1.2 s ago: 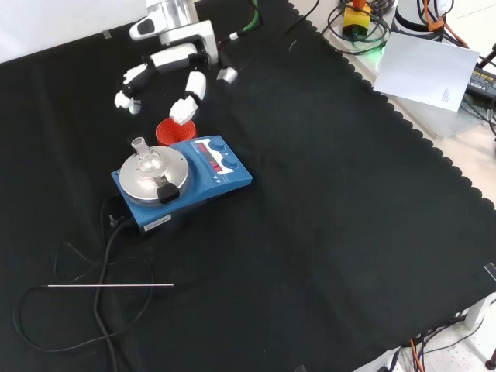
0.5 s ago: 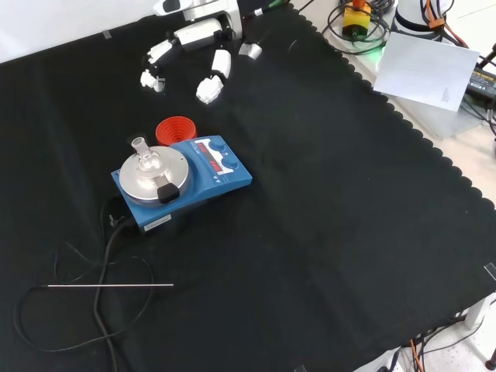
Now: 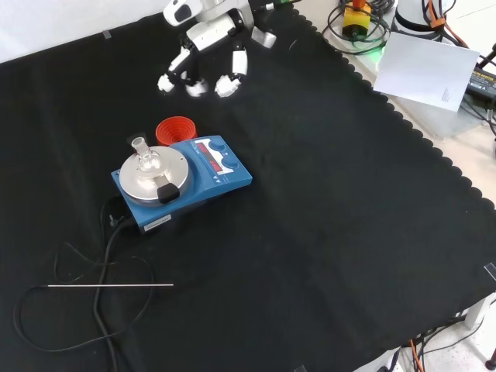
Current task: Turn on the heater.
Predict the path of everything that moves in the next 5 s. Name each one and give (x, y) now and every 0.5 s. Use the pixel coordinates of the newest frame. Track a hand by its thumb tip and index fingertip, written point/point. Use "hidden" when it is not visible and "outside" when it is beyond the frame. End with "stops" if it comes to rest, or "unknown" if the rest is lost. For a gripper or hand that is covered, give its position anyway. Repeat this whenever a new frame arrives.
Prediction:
white robot hand: (224, 89)/(164, 84) (238, 87)/(182, 88) (244, 88)/(199, 104) (249, 96)/(208, 117) (255, 104)/(216, 130) (260, 112)/(224, 142) (263, 119)/(228, 151) (264, 122)/(230, 154) (262, 123)/(227, 154) (262, 124)/(225, 154) (261, 118)/(226, 149)

